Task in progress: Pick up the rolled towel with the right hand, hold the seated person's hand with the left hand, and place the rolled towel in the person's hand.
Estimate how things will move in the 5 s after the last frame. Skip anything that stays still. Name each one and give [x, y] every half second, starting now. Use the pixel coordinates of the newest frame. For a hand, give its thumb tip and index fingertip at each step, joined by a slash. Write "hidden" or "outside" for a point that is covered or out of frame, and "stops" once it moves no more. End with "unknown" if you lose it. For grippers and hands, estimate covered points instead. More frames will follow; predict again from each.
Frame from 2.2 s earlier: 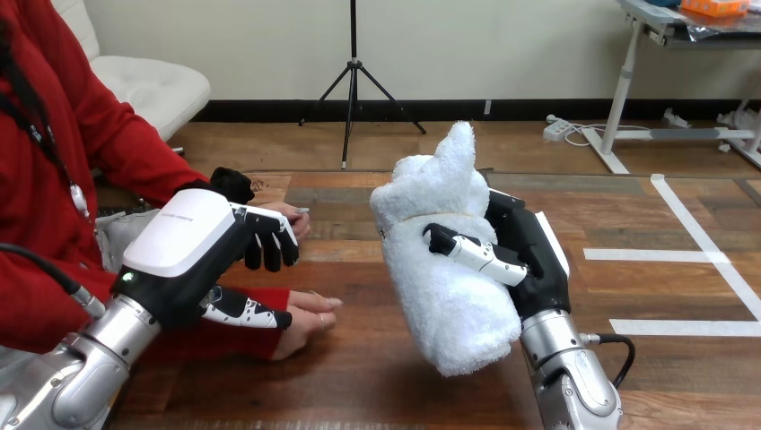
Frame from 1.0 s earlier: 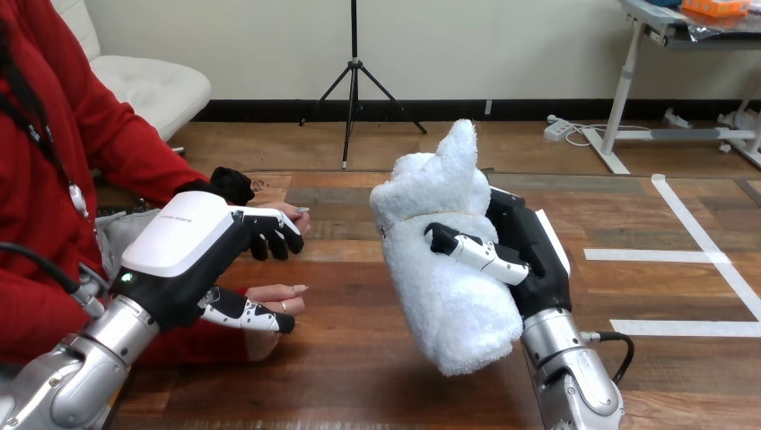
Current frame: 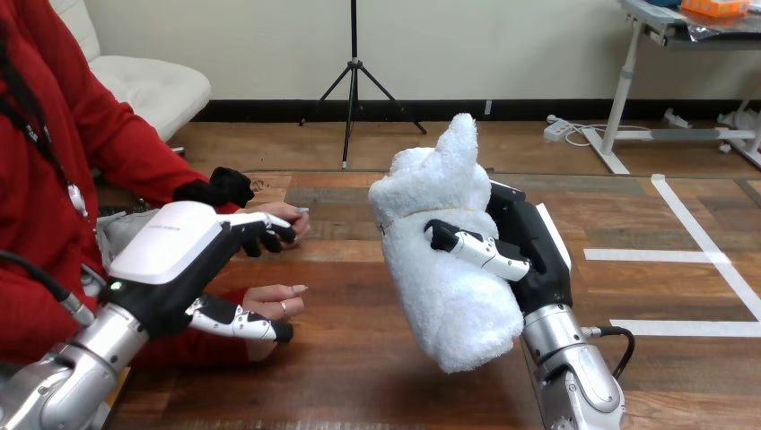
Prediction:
rolled white towel: [447, 255] [447, 255] [448, 249] [450, 243] [453, 237] [454, 232] [458, 228] [461, 228] [463, 225] [465, 221] [466, 217]
left robot hand: [290, 334]/[293, 240] [276, 340]/[277, 235] [253, 355]/[252, 245] [246, 360]/[242, 250] [240, 365]/[232, 256] [236, 368]/[224, 260] [242, 364]/[223, 262] [244, 361]/[228, 270] [247, 357]/[234, 280] [248, 355]/[239, 286] [249, 353]/[244, 291]
right robot hand: [428, 227]/[439, 196] [428, 227]/[439, 196] [430, 223]/[442, 190] [434, 217]/[447, 184] [438, 211]/[451, 177] [442, 205]/[454, 172] [445, 202]/[459, 168] [448, 202]/[462, 168] [451, 199]/[465, 166] [452, 195]/[467, 162] [454, 191]/[470, 158]
person's left-in-image hand with ring: [306, 289]/[303, 305] [306, 289]/[303, 305] [308, 291]/[304, 310] [305, 296]/[301, 314] [303, 300]/[298, 319] [300, 303]/[296, 321] [303, 300]/[300, 317] [309, 299]/[306, 315] [313, 295]/[309, 311] [316, 291]/[311, 307] [319, 287]/[314, 303]

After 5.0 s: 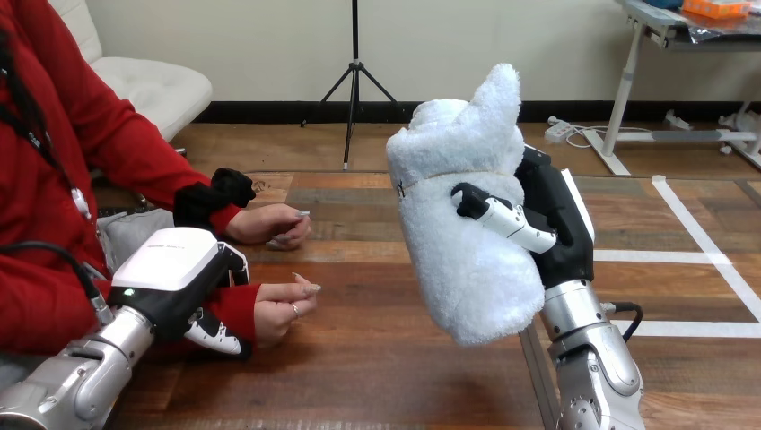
left robot hand: [249, 353]/[244, 291] [249, 353]/[244, 291] [249, 352]/[244, 291] [246, 358]/[243, 294] [245, 363]/[244, 298] [244, 367]/[245, 301] [243, 368]/[244, 302] [244, 368]/[243, 301] [249, 363]/[244, 292] [255, 358]/[245, 284] [258, 354]/[243, 277]
right robot hand: [454, 191]/[470, 158] [454, 191]/[470, 158] [454, 191]/[470, 158] [453, 192]/[468, 159] [450, 198]/[464, 166] [448, 203]/[463, 172] stops

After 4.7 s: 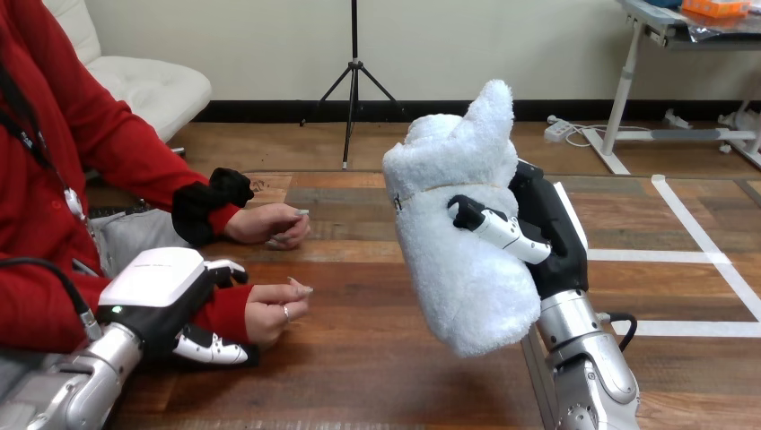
left robot hand: [257, 356]/[245, 280] [260, 353]/[241, 275] [262, 350]/[237, 270] [261, 347]/[239, 274] [259, 344]/[239, 281] [256, 341]/[240, 284] [253, 340]/[240, 284] [253, 340]/[240, 284] [251, 342]/[237, 282] [248, 345]/[234, 283] [243, 350]/[230, 286]
right robot hand: [449, 204]/[464, 173] [451, 203]/[465, 172] [452, 202]/[466, 170] [455, 200]/[469, 167] [458, 196]/[473, 161] stops
person's left-in-image hand with ring: [310, 290]/[306, 306] [309, 287]/[306, 303] [308, 283]/[306, 300] [313, 285]/[309, 301] [320, 289]/[314, 304] [327, 293]/[319, 308] [331, 295]/[322, 309] [327, 283]/[322, 298] [323, 280]/[318, 296] [319, 280]/[315, 297] [315, 285]/[310, 303]

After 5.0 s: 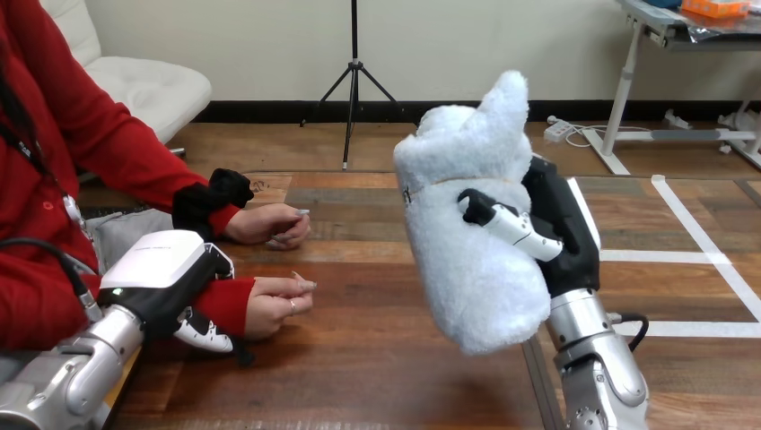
rolled white towel: [472, 226] [464, 244] [455, 262] [447, 278] [440, 280] [436, 274] [436, 268] [436, 272] [432, 275] [429, 274] [420, 274]
left robot hand: [243, 350]/[230, 286] [245, 357]/[236, 291] [247, 363]/[243, 296] [249, 369]/[250, 300] [254, 371]/[255, 302] [258, 369]/[260, 300] [260, 367]/[263, 298] [261, 368]/[264, 298] [263, 365]/[268, 297] [270, 361]/[274, 293] [276, 359]/[281, 289]
right robot hand: [461, 197]/[474, 166] [451, 214]/[463, 185] [440, 230]/[451, 204] [430, 245]/[439, 220] [423, 246]/[432, 222] [420, 241]/[428, 215] [419, 236]/[428, 209] [417, 240]/[425, 212] [413, 244]/[422, 215] [410, 244]/[419, 213] [402, 245]/[410, 213]
person's left-in-image hand with ring: [315, 285]/[310, 303] [320, 294]/[315, 313] [325, 304]/[320, 323] [331, 313]/[325, 333] [337, 316]/[331, 342] [340, 310]/[345, 349] [342, 303]/[367, 355] [345, 306]/[373, 360] [347, 304]/[375, 361] [351, 299]/[382, 359] [354, 298]/[385, 361]

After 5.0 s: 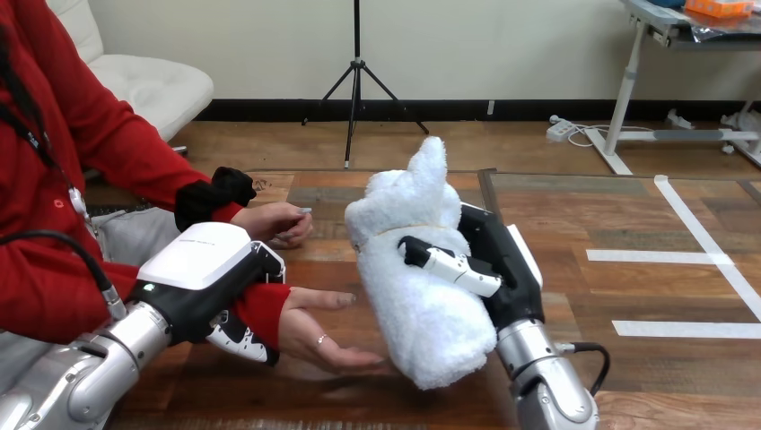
left robot hand: [276, 359]/[281, 289] [278, 360]/[283, 289] [282, 359]/[287, 287] [287, 358]/[291, 285] [295, 351]/[300, 278] [303, 342]/[309, 269] stops
person's left-in-image hand with ring: [354, 298]/[385, 361] [352, 299]/[386, 377] [349, 299]/[388, 382] [346, 299]/[389, 388] [354, 294]/[398, 385] [362, 284]/[407, 374] [371, 284]/[416, 371] [377, 274]/[419, 375] [389, 268]/[421, 378] [400, 270]/[421, 383] [398, 273]/[420, 383]

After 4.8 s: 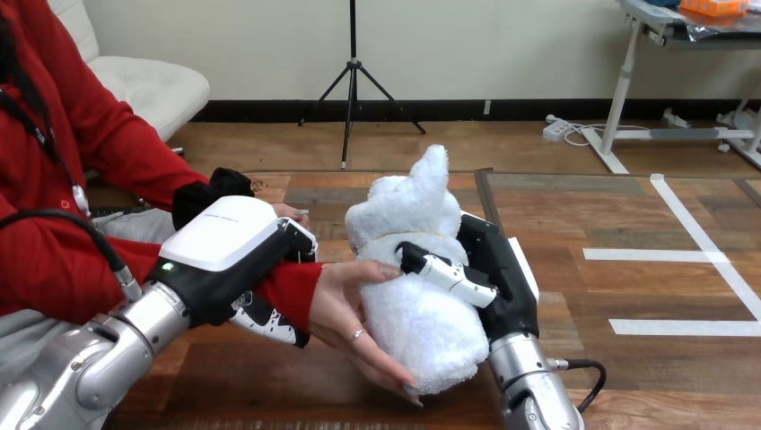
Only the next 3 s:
rolled white towel: [417, 282] [412, 283] [406, 284] [402, 284] [399, 280] stops
left robot hand: [306, 341]/[313, 266] [303, 344]/[311, 267] [301, 347]/[309, 269] [300, 349]/[308, 268] [302, 348]/[309, 265] [307, 348]/[316, 261] [313, 350]/[323, 249]
person's left-in-image hand with ring: [400, 272]/[420, 387] [394, 275]/[421, 377] [389, 278]/[423, 367] [387, 279]/[424, 360] stops

